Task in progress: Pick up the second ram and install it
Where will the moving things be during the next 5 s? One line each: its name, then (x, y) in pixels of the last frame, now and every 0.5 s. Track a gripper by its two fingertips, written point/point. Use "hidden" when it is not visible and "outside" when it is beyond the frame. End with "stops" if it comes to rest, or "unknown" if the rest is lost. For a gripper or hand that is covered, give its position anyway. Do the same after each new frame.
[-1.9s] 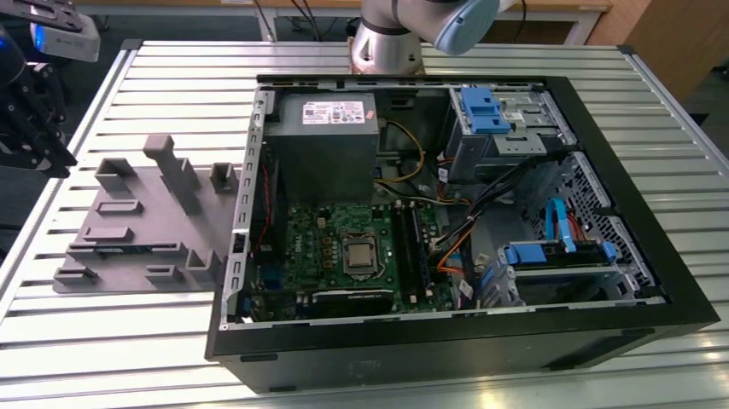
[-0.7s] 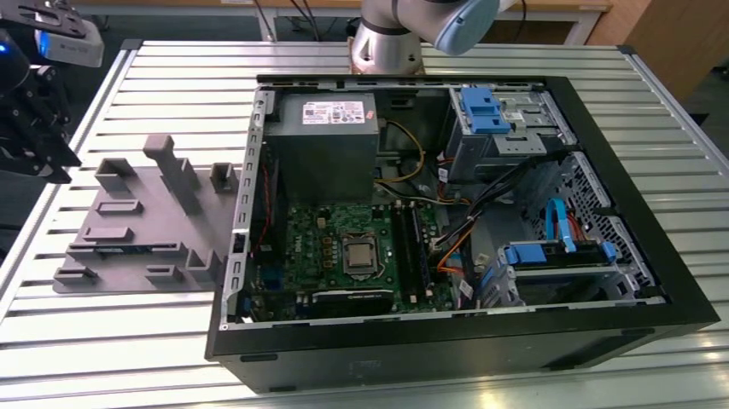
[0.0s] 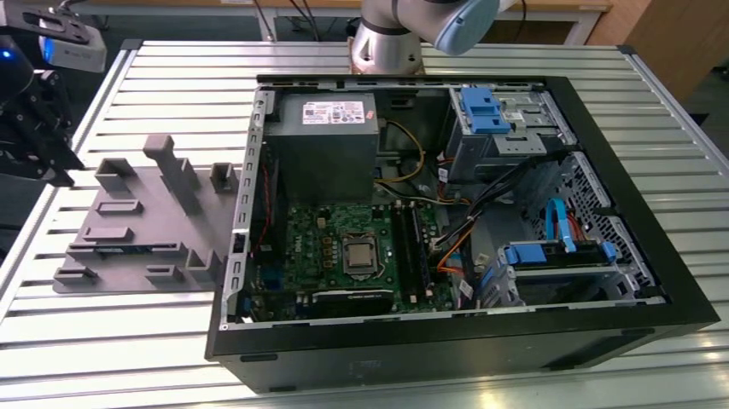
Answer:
gripper: (78, 173)/(70, 189) (80, 175)/(72, 190) (81, 177)/(73, 192) (83, 181)/(75, 197) (85, 187)/(78, 202) (88, 193)/(81, 208) (90, 196)/(83, 211) (90, 196)/(83, 211) (91, 196)/(83, 212) (92, 200)/(85, 215) (94, 203)/(87, 219)

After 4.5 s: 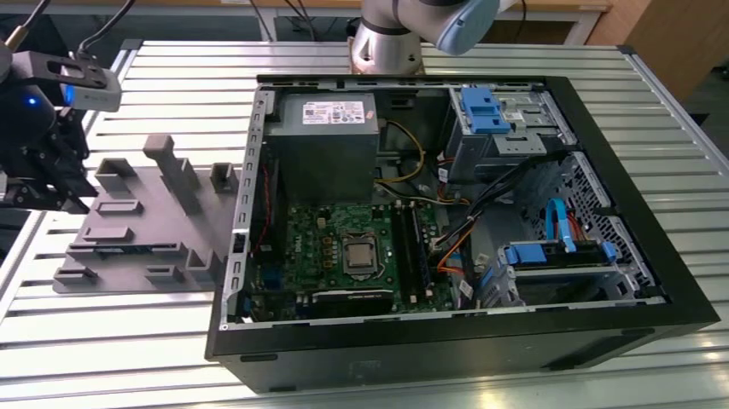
gripper: (92, 200)/(85, 215) (94, 203)/(87, 219) (96, 206)/(89, 221) (98, 207)/(91, 223) (98, 208)/(91, 223) (99, 209)/(92, 224) (102, 212)/(95, 227) (103, 217)/(97, 233) (106, 222)/(99, 237) stops

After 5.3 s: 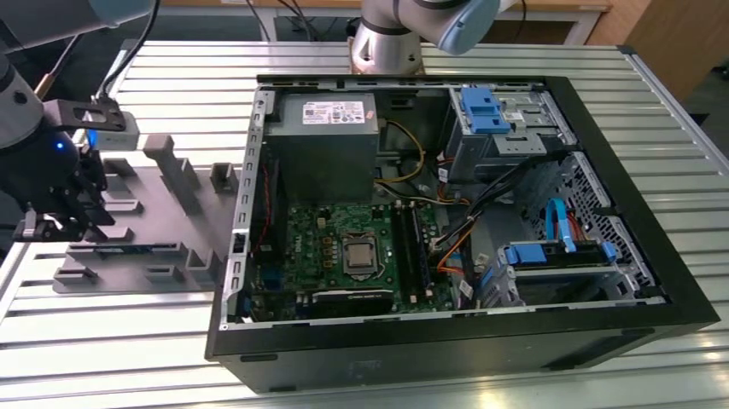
gripper: (108, 227)/(102, 242) (111, 229)/(105, 244) (114, 230)/(108, 245) (115, 231)/(109, 246) (116, 232)/(110, 247) (117, 233)/(111, 248) (118, 235)/(112, 250) stops

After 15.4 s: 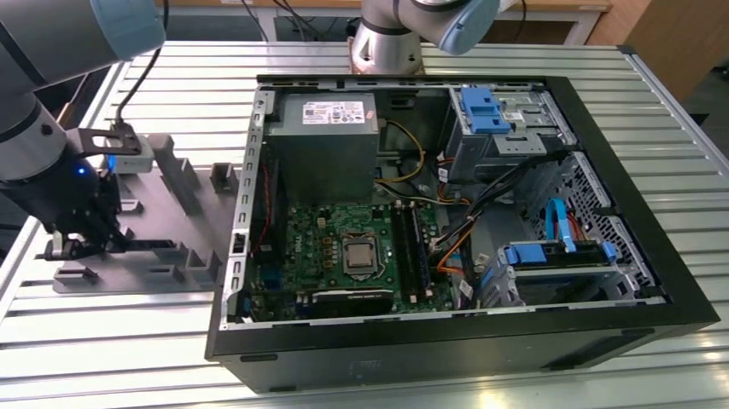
dark RAM stick: (130, 245) (129, 245) (129, 244) (129, 243) (127, 241) (125, 237) (124, 234) stops
gripper: (123, 249)/(122, 251) (122, 248)/(121, 251) (121, 248)/(120, 250) (121, 247)/(120, 250) (121, 247)/(120, 249) (114, 237)/(113, 240) stops

